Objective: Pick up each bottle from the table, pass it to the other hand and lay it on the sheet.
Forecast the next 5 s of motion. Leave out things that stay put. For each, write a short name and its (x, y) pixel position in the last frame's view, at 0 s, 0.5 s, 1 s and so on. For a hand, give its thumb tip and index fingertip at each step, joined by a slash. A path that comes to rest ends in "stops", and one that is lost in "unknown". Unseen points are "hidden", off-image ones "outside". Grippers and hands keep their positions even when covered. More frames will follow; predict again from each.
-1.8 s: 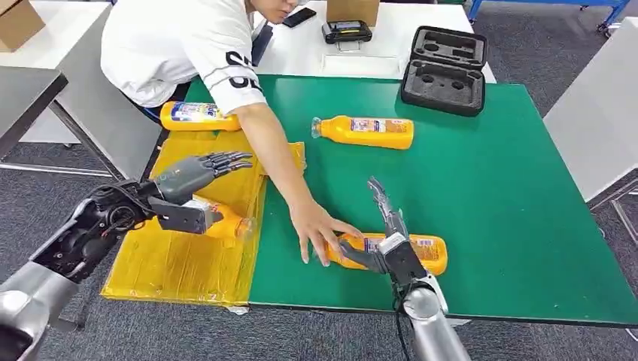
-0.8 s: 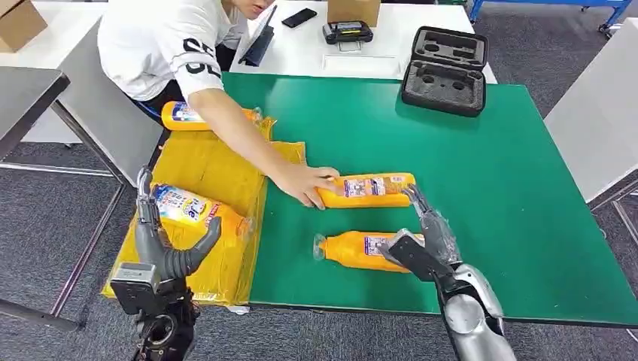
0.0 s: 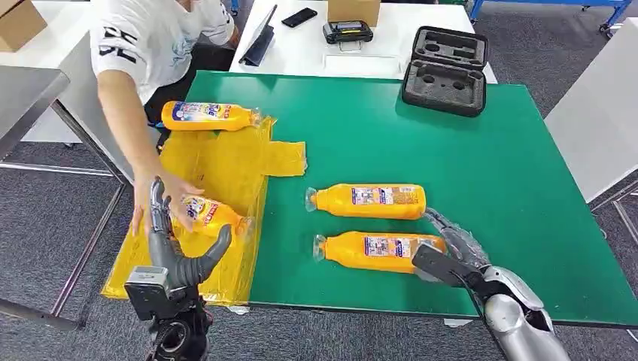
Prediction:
orange detergent bottle: (382, 251) (380, 247) (376, 236) (371, 230) (361, 231) (332, 240) (316, 243) (318, 233) (315, 210) (305, 206) (284, 211)
orange detergent bottle: (194, 211) (202, 144) (206, 140) stops
left robot hand: (227, 226)/(158, 178) (234, 228)/(167, 182) (234, 229)/(168, 183) (234, 228)/(169, 183) (232, 228)/(169, 183) (217, 226)/(155, 186) (202, 224)/(139, 187) (173, 235)/(147, 202) (207, 247)/(199, 218) (242, 253)/(237, 225) (265, 257)/(259, 223)
right robot hand: (419, 272)/(427, 209) (411, 271)/(415, 213) (407, 256)/(403, 202) (403, 248)/(395, 201) (395, 248)/(386, 207) (369, 263)/(362, 217) (352, 269)/(348, 222) (350, 263)/(351, 218) (342, 246)/(350, 201) (333, 245)/(342, 199) (315, 250)/(322, 205)
human hand on the left: (203, 191)/(191, 228) (196, 127)/(202, 151) (202, 120)/(205, 145) (199, 81)/(203, 98) (198, 43)/(202, 50) (196, 33)/(204, 43) (191, 26)/(203, 37) (187, 26)/(200, 37) (193, 28)/(202, 37) stops
human hand on the right: outside outside outside outside (228, 39)/(235, 41) (202, 27)/(211, 33) (186, 19)/(195, 27) (185, 19)/(194, 24) (186, 19)/(194, 26) stops

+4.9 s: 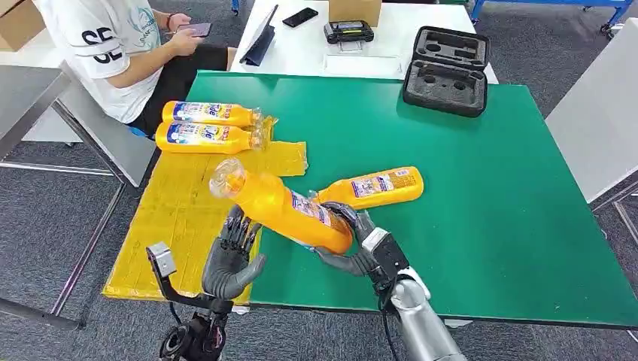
orange detergent bottle: (286, 210) (277, 215) (265, 225) (257, 234) (255, 239) (252, 233) (247, 221) (239, 204) (223, 169) (210, 177) (205, 196)
smartphone with lit screen: (195, 31) (200, 38) (202, 41) (202, 41) (203, 43) (203, 44) (203, 43) (203, 42) stops
left robot hand: (263, 256)/(258, 223) (272, 258)/(262, 221) (279, 255)/(262, 209) (280, 250)/(261, 203) (277, 249)/(266, 211) (274, 243)/(266, 210) (271, 233)/(261, 200) (261, 220)/(251, 185) (223, 191)/(226, 146) (212, 199)/(221, 156) (213, 217)/(224, 180)
right robot hand: (317, 249)/(324, 204) (307, 254)/(314, 209) (297, 264)/(303, 219) (292, 271)/(297, 226) (291, 275)/(294, 230) (300, 270)/(299, 223) (315, 259)/(308, 210) (333, 249)/(321, 197) (365, 241)/(353, 184) (368, 241)/(375, 177) (355, 246)/(381, 176)
human hand on the left: (194, 31)/(201, 40) (203, 37)/(208, 46) (206, 39)/(210, 49) (204, 40)/(211, 50) (205, 42)/(211, 52) (205, 43)/(212, 53) (204, 44)/(212, 52) (203, 43)/(212, 51) (200, 39)/(211, 47) (207, 44)/(215, 52) outside
human hand on the right: (186, 21)/(195, 28) (194, 29)/(201, 35) (198, 34)/(203, 38) (199, 34)/(204, 38) (198, 36)/(204, 41) (197, 37)/(204, 42) (197, 37)/(204, 42) (196, 37)/(203, 41) (192, 35)/(201, 39) (193, 33)/(201, 37) (198, 30)/(202, 37)

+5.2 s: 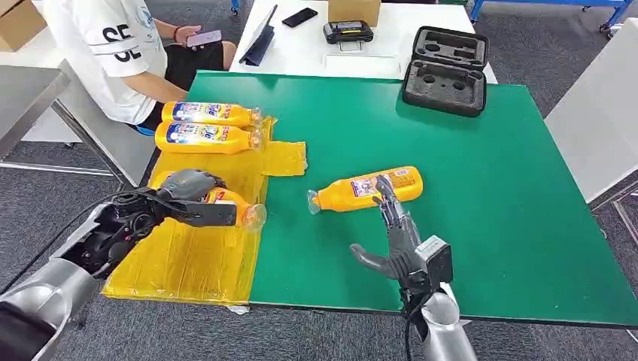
orange detergent bottle: (204, 198) (193, 210) (192, 213) (191, 214) (193, 216) stops
left robot hand: (211, 219)/(224, 183) (191, 232)/(211, 196) (191, 236)/(210, 199) (189, 239)/(219, 195) (198, 239)/(221, 197) (206, 239)/(223, 198) (211, 231)/(227, 192) (214, 220)/(232, 180) (216, 208)/(238, 169) (238, 209)/(233, 162) (265, 215)/(220, 158)
right robot hand: (352, 247)/(381, 177) (342, 246)/(368, 177) (334, 242)/(357, 175) (330, 246)/(351, 179) (331, 249)/(352, 181) (332, 252)/(353, 183) (333, 255)/(354, 186) (335, 257)/(355, 188) (336, 259)/(356, 191) (352, 241)/(377, 178) (373, 214)/(403, 159)

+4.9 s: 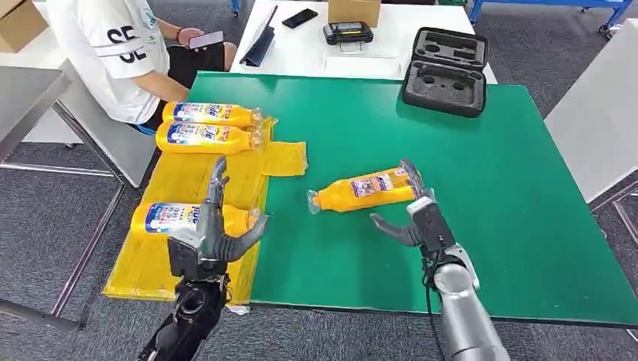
orange detergent bottle: (367, 189) (367, 189) (367, 189) (367, 189) (367, 189) (367, 189) (365, 191) (354, 198) (347, 205) (349, 211) (349, 212)
smartphone with lit screen: (206, 40) (207, 32) (208, 24) (208, 17) hidden hidden hidden hidden hidden hidden hidden
left robot hand: (266, 215)/(223, 158) (259, 216)/(207, 159) (251, 216)/(191, 160) (245, 216)/(179, 162) (247, 216)/(183, 162) (252, 214)/(191, 158) (259, 212)/(200, 157) (261, 213)/(205, 160) (263, 216)/(208, 163) (264, 221)/(211, 167) (266, 222)/(213, 167)
right robot hand: (372, 215)/(404, 161) (378, 208)/(399, 155) (385, 201)/(394, 148) (391, 197)/(392, 145) (399, 204)/(399, 152) (403, 212)/(402, 160) (400, 219)/(400, 168) (394, 224)/(390, 175) (390, 222)/(384, 172) (391, 207)/(386, 156) (379, 224)/(370, 174)
human hand on the right: (201, 34)/(206, 39) (202, 25)/(211, 34) (203, 16)/(216, 29) (207, 14)/(222, 28) (228, 37)/(237, 43) (235, 45)/(242, 47) (232, 38)/(240, 40) outside outside (218, 48)/(229, 47) (215, 49)/(224, 48)

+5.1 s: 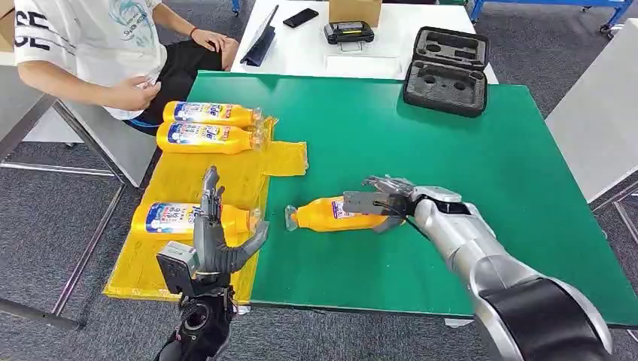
orange detergent bottle: (195, 220) (195, 220) (198, 190) (201, 166) stops
orange detergent bottle: (349, 212) (349, 212) (349, 214) (343, 207) (317, 175) (319, 167) (312, 182) (294, 196) (275, 211) (264, 223) (253, 235)
left robot hand: (266, 222)/(213, 167) (267, 222)/(217, 168) (267, 222)/(217, 169) (263, 223)/(213, 171) (247, 226)/(194, 179) (239, 226)/(189, 179) (242, 231)/(205, 177) (269, 243)/(240, 191) (297, 255)/(274, 206) (290, 257)/(274, 200) (282, 258)/(273, 194)
right robot hand: (376, 229)/(366, 179) (372, 230)/(363, 180) (372, 232)/(366, 187) (367, 227)/(364, 186) (349, 202)/(344, 159) (346, 202)/(346, 153) (328, 222)/(340, 173) (311, 241)/(322, 190) (293, 260)/(303, 206) (284, 268)/(294, 215) (275, 276)/(284, 224)
human hand on the left: (150, 79)/(159, 86) (161, 188)/(147, 208) (166, 164)/(162, 181) (164, 137)/(165, 154) (148, 105)/(139, 127) (183, 98)/(173, 115) (163, 111)/(155, 134) (158, 110)/(146, 132) (153, 108)/(138, 130) (149, 111)/(135, 132) (146, 114)/(132, 135)
human hand on the right: (214, 50)/(223, 49) (213, 55)/(225, 51) (213, 55)/(226, 51) (212, 57)/(227, 53) (219, 49)/(234, 47) (256, 11)/(270, 13) (257, 24)/(270, 26) (238, 17)/(249, 18) (218, 10)/(228, 10) (175, 33)/(179, 36) (132, 56)/(130, 63)

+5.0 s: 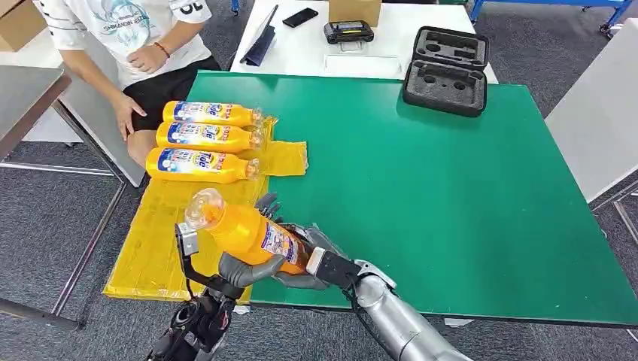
orange detergent bottle: (253, 235) (254, 236) (256, 236) (261, 238) (266, 244) (277, 257) (278, 258) (278, 257) (267, 242) (224, 202) (198, 178)
left robot hand: (282, 258)/(273, 194) (278, 258)/(272, 194) (275, 252)/(266, 187) (274, 246)/(262, 182) (276, 250)/(275, 196) (289, 264)/(291, 227) (287, 269)/(296, 232) (288, 265)/(295, 230) (278, 245)/(282, 211) (241, 205)/(239, 171) (219, 182)/(212, 147)
right robot hand: (275, 276)/(284, 224) (277, 276)/(286, 225) (279, 277)/(287, 227) (283, 279)/(292, 230) (287, 284)/(295, 235) (287, 297)/(298, 248) (287, 298)/(300, 248) (289, 291)/(300, 239) (303, 263)/(304, 200) (341, 255)/(328, 190) (364, 249)/(342, 184)
human hand on the left: (146, 114)/(132, 135) outside outside (161, 112)/(142, 130) (163, 116)/(145, 131) (164, 118)/(147, 132) (165, 118)/(149, 133) (167, 119)/(154, 136) stops

